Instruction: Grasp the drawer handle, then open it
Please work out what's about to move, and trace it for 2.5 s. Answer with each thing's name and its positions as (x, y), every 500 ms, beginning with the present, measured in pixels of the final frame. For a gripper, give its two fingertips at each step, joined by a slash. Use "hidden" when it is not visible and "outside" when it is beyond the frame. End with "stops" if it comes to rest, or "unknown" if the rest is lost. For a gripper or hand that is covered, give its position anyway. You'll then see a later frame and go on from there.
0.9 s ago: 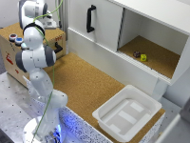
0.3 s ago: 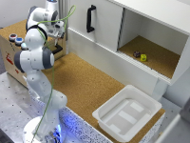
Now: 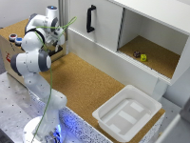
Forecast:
wooden drawer with black handle: (52, 55) (52, 55) (52, 55) (53, 56) (55, 57) (56, 58)
gripper: (58, 47)/(50, 43) (56, 54)/(50, 48) (59, 57)/(53, 50) (61, 57)/(54, 50) (59, 55)/(55, 52) (59, 54)/(57, 53)

